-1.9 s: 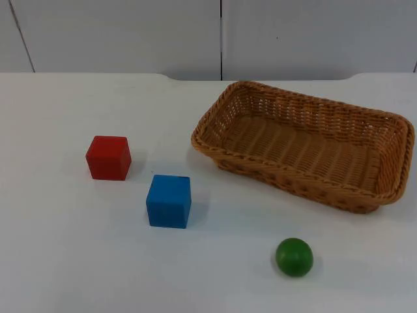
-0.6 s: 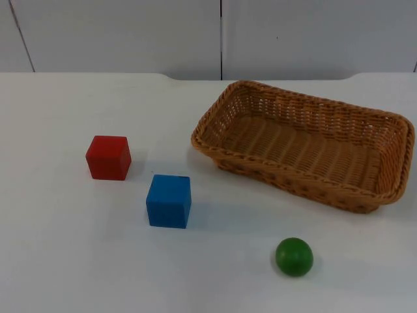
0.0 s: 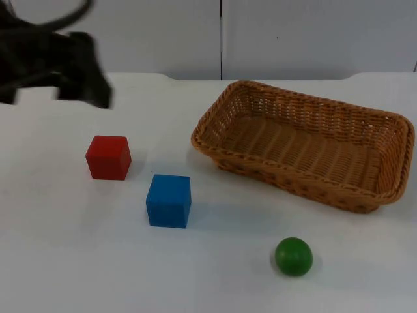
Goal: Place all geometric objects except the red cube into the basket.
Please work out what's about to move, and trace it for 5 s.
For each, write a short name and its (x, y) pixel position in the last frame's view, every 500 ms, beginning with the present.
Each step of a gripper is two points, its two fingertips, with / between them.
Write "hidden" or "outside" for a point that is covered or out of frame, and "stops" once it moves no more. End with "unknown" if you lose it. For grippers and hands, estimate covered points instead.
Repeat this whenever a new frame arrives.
blue cube: (169, 201) (169, 201) (170, 201) (174, 203) (170, 185) (156, 134) (224, 113) (278, 101) (284, 125) (289, 134) (289, 133)
left gripper: (12, 102)/(105, 106) (102, 153)/(184, 153) (128, 192)/(202, 190) (145, 191)/(200, 193) (148, 170)/(194, 175) (132, 117)/(183, 125) (201, 96)/(250, 103) (257, 84)/(303, 92) (260, 109)/(308, 120) (251, 110)/(323, 127) outside

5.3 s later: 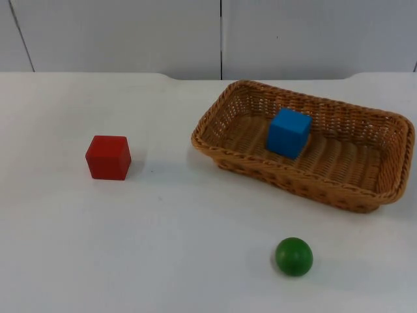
right gripper: outside outside outside (284, 273)/(320, 217) (291, 277)/(322, 226) (284, 279)/(317, 232) (279, 279)/(312, 237) (284, 272)/(306, 243) (318, 170)/(338, 147) (346, 124)/(365, 104) (338, 145)/(363, 118)

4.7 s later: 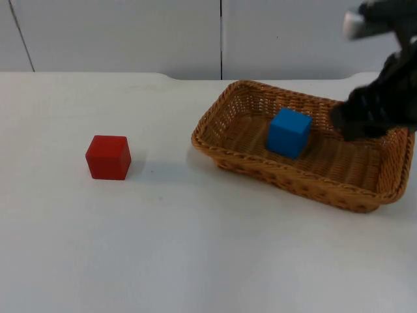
right gripper: (350, 138)/(369, 119) (330, 150)/(358, 117) outside outside outside outside outside outside outside outside outside

